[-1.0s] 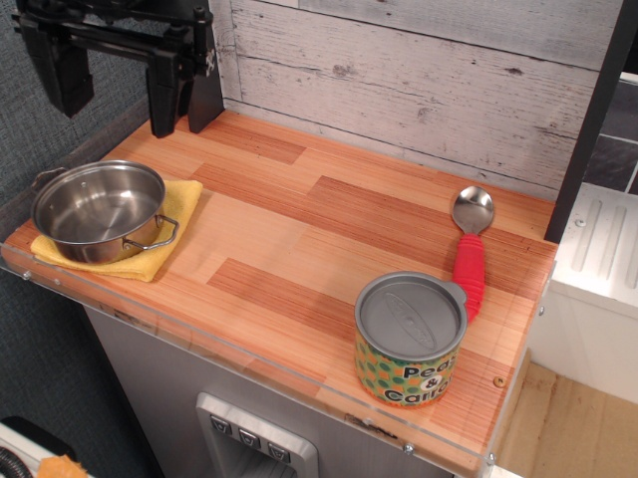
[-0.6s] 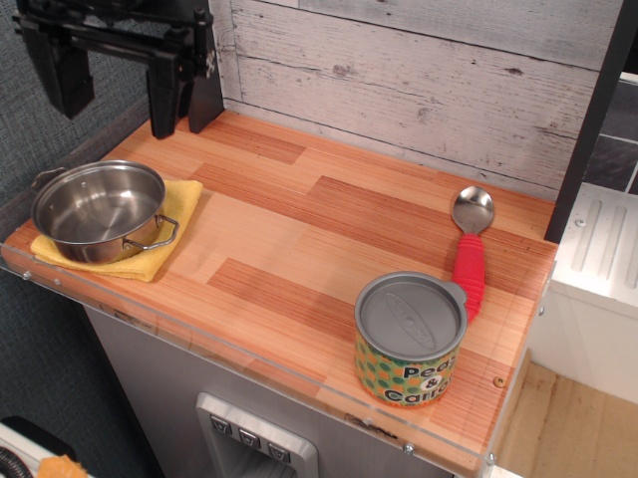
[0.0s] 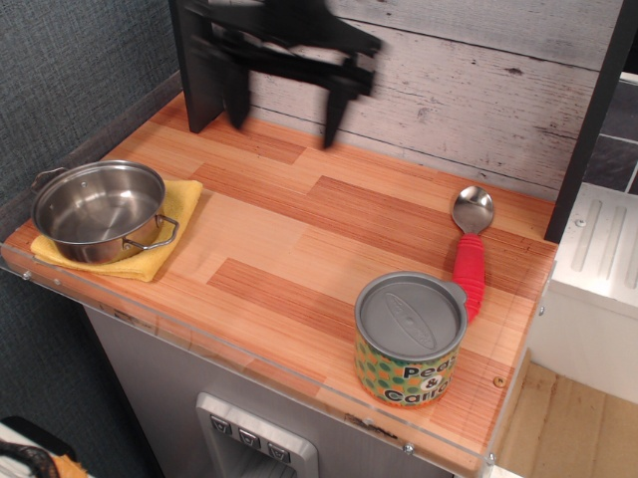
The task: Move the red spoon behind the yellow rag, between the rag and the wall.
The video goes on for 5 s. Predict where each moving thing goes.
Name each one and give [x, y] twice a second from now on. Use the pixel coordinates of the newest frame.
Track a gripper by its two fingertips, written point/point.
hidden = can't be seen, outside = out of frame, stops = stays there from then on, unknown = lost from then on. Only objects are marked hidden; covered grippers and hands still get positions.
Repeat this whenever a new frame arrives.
red-handled spoon: [471, 254] [471, 254] [471, 254] [472, 254] [478, 255] [450, 227] [367, 186] [301, 160] [265, 161] [233, 161] [223, 169]
black robot gripper: [238, 127]/[327, 148] [367, 189]/[445, 206] [441, 234]/[512, 254] [443, 252]/[508, 271] [458, 259]/[495, 269] [429, 241]/[468, 248] [348, 197]/[383, 190] [287, 174]/[315, 158] [254, 176]/[276, 157] [225, 173]/[247, 156] [213, 178]/[238, 160]

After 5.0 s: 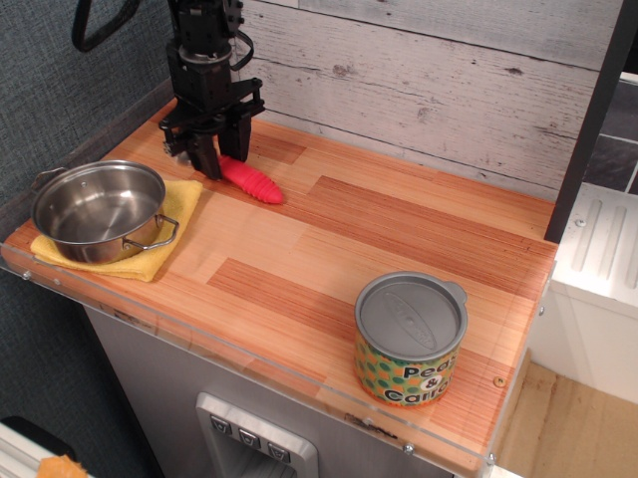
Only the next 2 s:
black robot gripper: [213, 178]/[238, 160] [198, 168]/[246, 148] [203, 112]/[266, 102] [239, 110]/[315, 115] [333, 110]/[407, 129]

